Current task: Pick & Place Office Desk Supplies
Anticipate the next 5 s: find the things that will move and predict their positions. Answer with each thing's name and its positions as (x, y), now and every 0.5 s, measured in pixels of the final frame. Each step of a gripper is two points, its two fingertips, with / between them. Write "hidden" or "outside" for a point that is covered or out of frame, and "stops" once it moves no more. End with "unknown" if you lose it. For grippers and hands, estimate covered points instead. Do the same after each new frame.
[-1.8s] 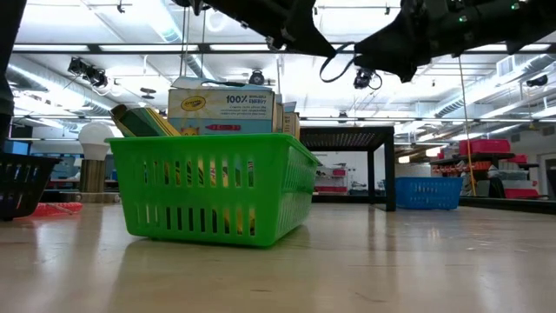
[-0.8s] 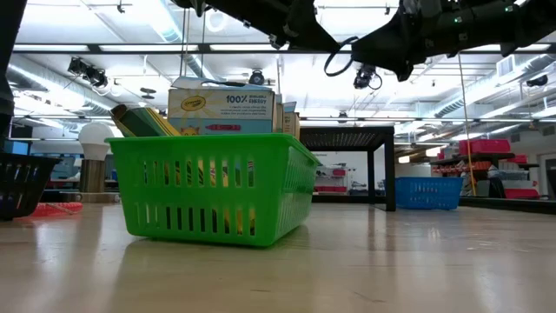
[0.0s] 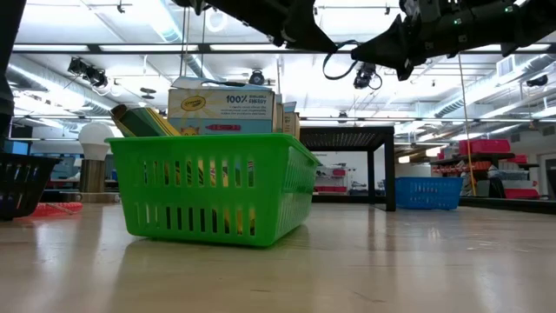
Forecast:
blue rubber band: (341, 60) (354, 70) (367, 90) (392, 114) (418, 147) (421, 170) hidden hidden hidden hidden hidden
robot's left gripper: (335, 47)/(337, 46) (316, 38)/(325, 38) (294, 41)/(297, 37) (269, 54)/(269, 51) (265, 56)/(266, 53) (268, 60)/(268, 56) (270, 71)/(270, 69) (263, 113)/(256, 116) (251, 168)/(241, 177) (253, 178)/(249, 182) (250, 180)/(250, 181)
robot's right gripper: (351, 54)/(351, 55) (352, 57)/(352, 57) (360, 84)/(360, 84) (394, 100)/(394, 100) (417, 134)/(417, 134) (421, 167)/(422, 166) (408, 162)/(416, 160) (384, 120)/(392, 120) (381, 98)/(387, 100) (382, 97)/(388, 98) (380, 91)/(382, 96)

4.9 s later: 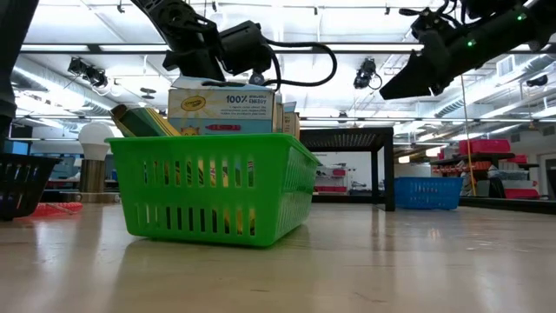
black mesh desk shelf: (308, 167) (308, 167) (308, 167) (313, 169) (317, 169) (322, 169) (327, 170) (331, 170) (335, 170) stops
blue plastic basket: (424, 193) (424, 193) (424, 193) (424, 193) (427, 193) (430, 193) (433, 193) (437, 193) (441, 193) stops
robot's left gripper: (251, 180)/(251, 180) (261, 155)/(260, 156) (265, 136)/(265, 136) (258, 145)/(258, 145) (248, 172)/(248, 172) (250, 175)/(249, 176) (258, 184)/(249, 191) (269, 184)/(262, 193) (267, 196)/(257, 205) (257, 201)/(246, 210) (250, 203)/(240, 211)
robot's right gripper: (379, 93)/(382, 97) (391, 103)/(391, 104) (379, 149)/(379, 149) (380, 156)/(380, 156) (379, 154)/(379, 154) (373, 148)/(373, 148) (364, 130)/(365, 131) (364, 128)/(365, 129) (364, 127)/(365, 128) (365, 127)/(366, 128) (368, 120)/(367, 121)

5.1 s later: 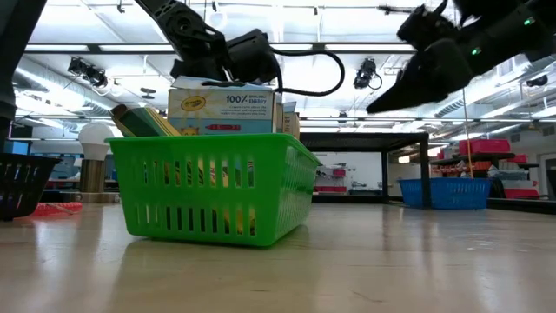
black mesh desk shelf: (336, 169) (346, 169) stops
blue plastic basket: (445, 193) (453, 194) stops
robot's left gripper: (247, 201)/(236, 210) (250, 197)/(238, 206) (257, 203)/(250, 212) (259, 213)/(253, 219) (246, 219)/(246, 219) (232, 215)/(232, 215) (230, 201)/(229, 202) (253, 193)/(245, 201) (257, 202)/(246, 210) (257, 204)/(249, 211) (251, 205)/(251, 205)
robot's right gripper: (368, 111)/(367, 112) (370, 97)/(368, 98) stops

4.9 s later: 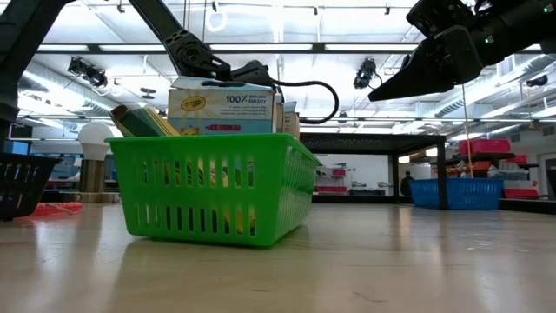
blue rubber band: hidden hidden hidden hidden (306, 89) (308, 87) (309, 86) (310, 85) (311, 84) (315, 93) (328, 94)
robot's left gripper: (252, 206)/(252, 206) (252, 194)/(252, 194) (253, 160)/(253, 160) (273, 112)/(273, 112) (293, 86)/(293, 86) (295, 84)/(295, 84) (295, 83)/(295, 83) (295, 83)/(295, 83) (303, 72)/(302, 73) (305, 68)/(303, 71) (312, 51)/(316, 51)
robot's right gripper: (371, 96)/(369, 97) (371, 96)/(369, 97) (372, 94)/(369, 96) (361, 71)/(357, 70) (344, 92)/(345, 85) (327, 82)/(328, 75) (319, 84)/(321, 79) (321, 82)/(321, 82) (321, 83)/(321, 83) (322, 85)/(322, 85) (332, 83)/(332, 83)

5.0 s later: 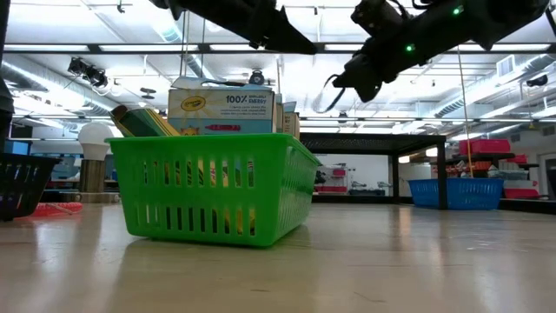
blue rubber band: (328, 94) (336, 93) (369, 90) (413, 99) (431, 115) (432, 129) (433, 130) hidden hidden hidden hidden
robot's left gripper: (312, 51)/(316, 51) (271, 40)/(275, 40) (216, 46)/(215, 43) (210, 52)/(206, 46) stops
robot's right gripper: (332, 83)/(332, 83) (340, 84)/(340, 84) (370, 77)/(370, 77) (420, 85)/(420, 85) (443, 103)/(443, 103) (443, 136)/(443, 136) (446, 138)/(446, 138) (452, 137)/(453, 137) (445, 144)/(453, 141) (434, 125)/(447, 122) (396, 84)/(402, 87)

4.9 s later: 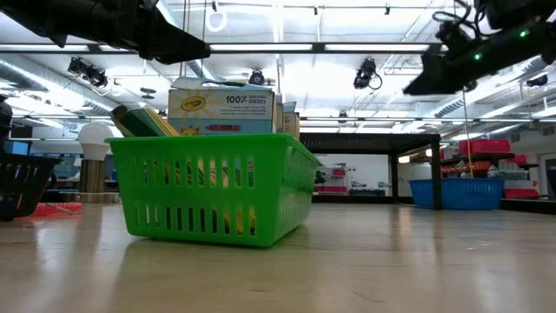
red plastic correction tape dispenser: (48, 209) (48, 209) (48, 209) (48, 209) (48, 209) (48, 209) (48, 209) (50, 208) (62, 205) (74, 201) (94, 184)
robot's left gripper: (209, 54)/(205, 47) (203, 65)/(195, 55) (169, 88)/(153, 74) (116, 135)/(97, 128) (107, 157)/(85, 159) (101, 172)/(76, 174) (62, 180)/(23, 179) (89, 180)/(58, 182) (84, 206)/(53, 210) (72, 218)/(62, 219) (105, 189)/(103, 189)
robot's right gripper: (403, 94)/(412, 95) (393, 38)/(389, 48) (397, 33)/(390, 41) (405, 25)/(397, 34) (412, 19)/(404, 27) (415, 16)/(406, 25) (414, 18)/(405, 25) (414, 17)/(406, 25) (416, 15)/(407, 23) (415, 9)/(406, 18) (415, 9)/(406, 18)

